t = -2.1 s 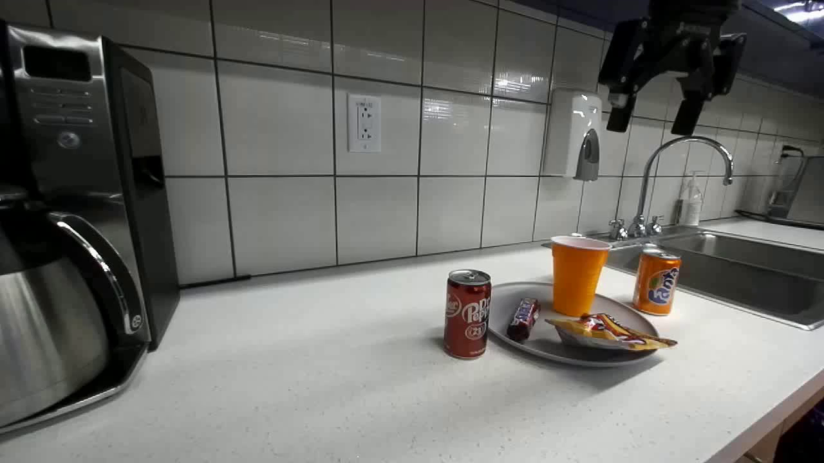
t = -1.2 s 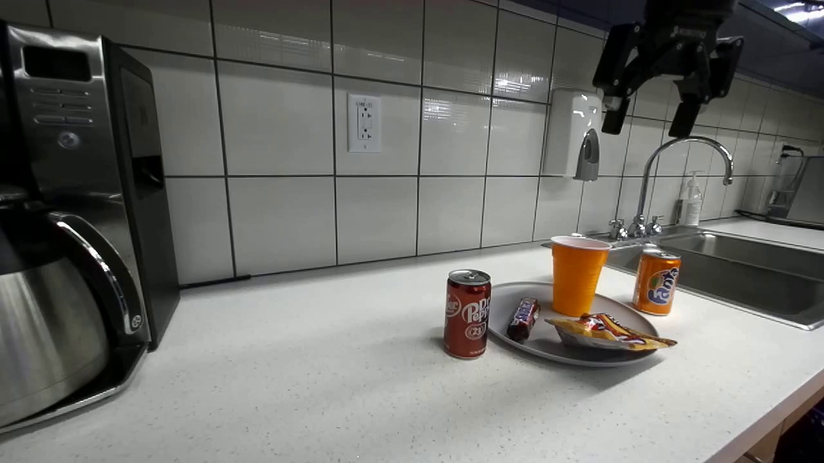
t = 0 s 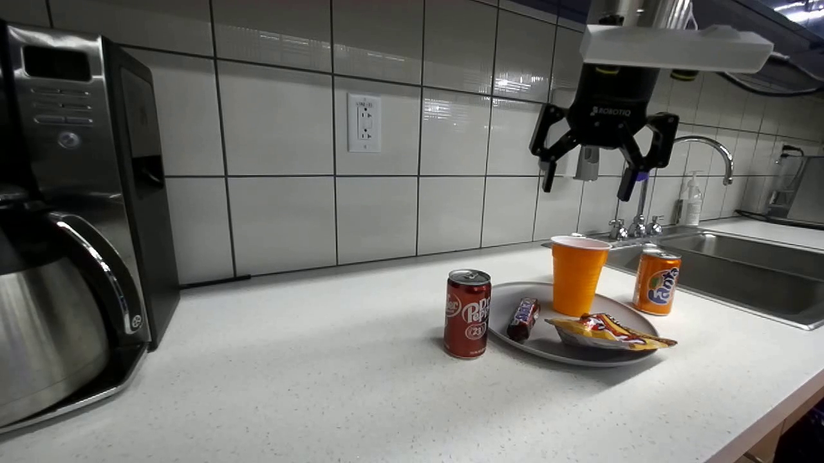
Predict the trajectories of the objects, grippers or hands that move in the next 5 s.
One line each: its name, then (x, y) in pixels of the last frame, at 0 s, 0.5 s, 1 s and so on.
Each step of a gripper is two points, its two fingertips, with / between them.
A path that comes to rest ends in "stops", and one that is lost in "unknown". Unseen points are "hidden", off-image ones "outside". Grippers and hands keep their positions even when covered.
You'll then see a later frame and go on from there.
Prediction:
gripper: (618, 198)/(549, 191) (603, 223)/(536, 215) (589, 244)/(525, 234) (568, 264)/(508, 253) (547, 284)/(489, 273) (538, 306)/(481, 293) (541, 314)/(486, 299) (541, 318)/(486, 300) (547, 325)/(491, 306) (543, 328)/(502, 314) (528, 327)/(516, 323)

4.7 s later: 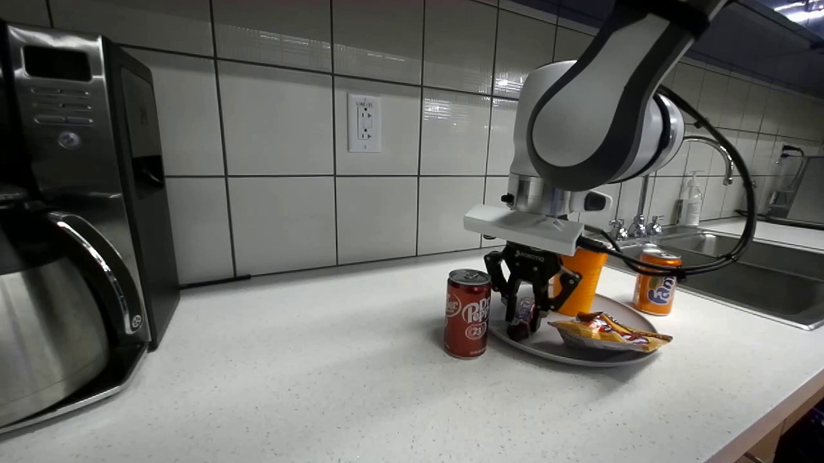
Snickers candy bar: (523, 319) (520, 318) (512, 295) (501, 272) (489, 261) (472, 259) (460, 262) (453, 273) (452, 278) stops
gripper: (535, 328)/(509, 319) (526, 326)/(515, 322) (516, 304)/(506, 300) (504, 279)/(494, 276) (493, 267)/(484, 265) (477, 264)/(468, 262) (463, 266)/(455, 265) (458, 276)/(450, 275) (466, 275)/(438, 271) (474, 256)/(431, 250) (488, 242)/(443, 236)

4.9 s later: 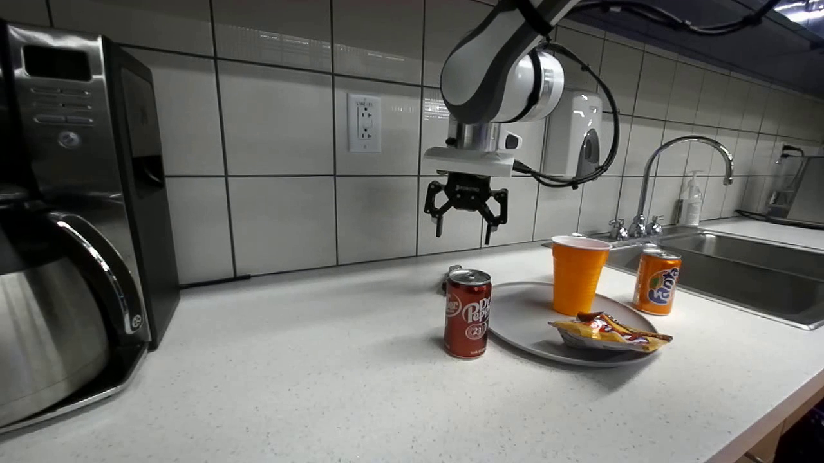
gripper: (485, 243)/(441, 237) (510, 231)/(462, 225) (543, 226)/(490, 221) (583, 224)/(524, 219) (619, 225)/(556, 219) (617, 226)/(555, 220) (603, 231)/(544, 225) (588, 238)/(532, 233) (579, 244)/(526, 240) (563, 252)/(536, 250) (548, 249)/(545, 249)

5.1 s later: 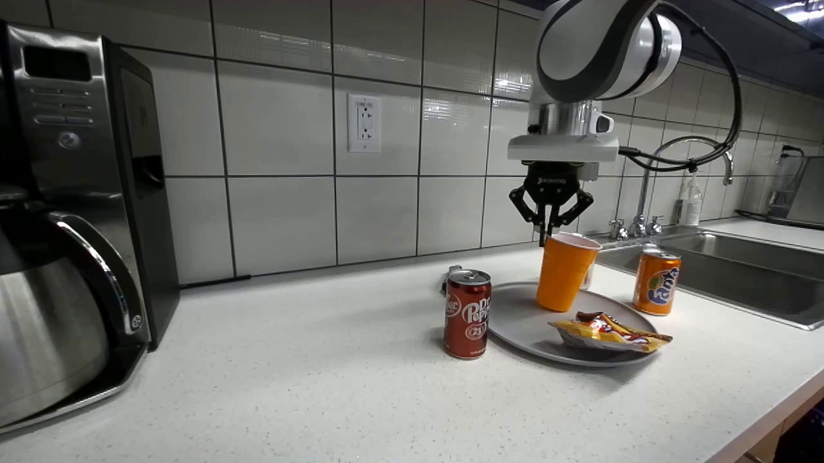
orange plastic cup: (565, 270) (562, 252) (555, 237) (538, 229) (529, 237) (523, 243) (517, 249) stops
gripper: (546, 246)/(543, 246) (542, 228)/(540, 228) (537, 214)/(534, 214) (521, 208)/(519, 208) (513, 217)/(510, 216) (508, 225)/(505, 225) (513, 225)/(497, 224) (517, 216)/(478, 213) (515, 205)/(472, 202) (531, 208)/(484, 204) (549, 220)/(498, 216)

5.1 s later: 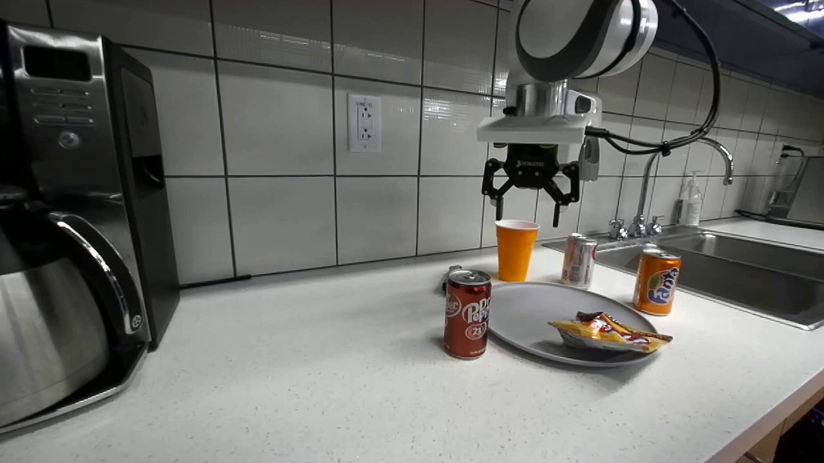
yellow snack bag: (609, 333) (609, 333) (609, 333) (609, 333) (609, 333) (609, 333) (609, 333) (608, 333) (604, 332) (600, 331) (584, 311)
gripper: (554, 225)/(501, 220) (567, 244)/(512, 237) (581, 260)/(521, 249) (623, 293)/(553, 279) (665, 318)/(588, 300) (661, 316)/(586, 298) (651, 325)/(578, 307) (630, 330)/(578, 316) (605, 328)/(594, 325) (597, 325)/(597, 325) (582, 305)/(581, 305)

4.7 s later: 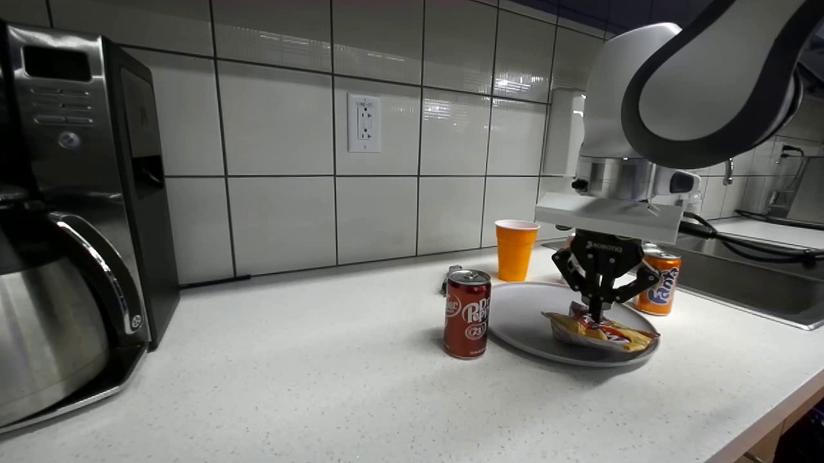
yellow snack bag: (599, 331) (576, 302) (548, 277) (516, 264) (481, 267) (456, 273) (442, 278) (430, 282) (423, 285) stops
gripper: (594, 322)/(594, 321) (574, 295)/(573, 294) (551, 262)/(550, 262) (516, 258)/(516, 258) (477, 258)/(476, 258) (456, 270)/(456, 270) (440, 266)/(439, 266) (431, 273)/(430, 273) (424, 275)/(416, 275) (435, 266)/(400, 269) (439, 248)/(391, 251)

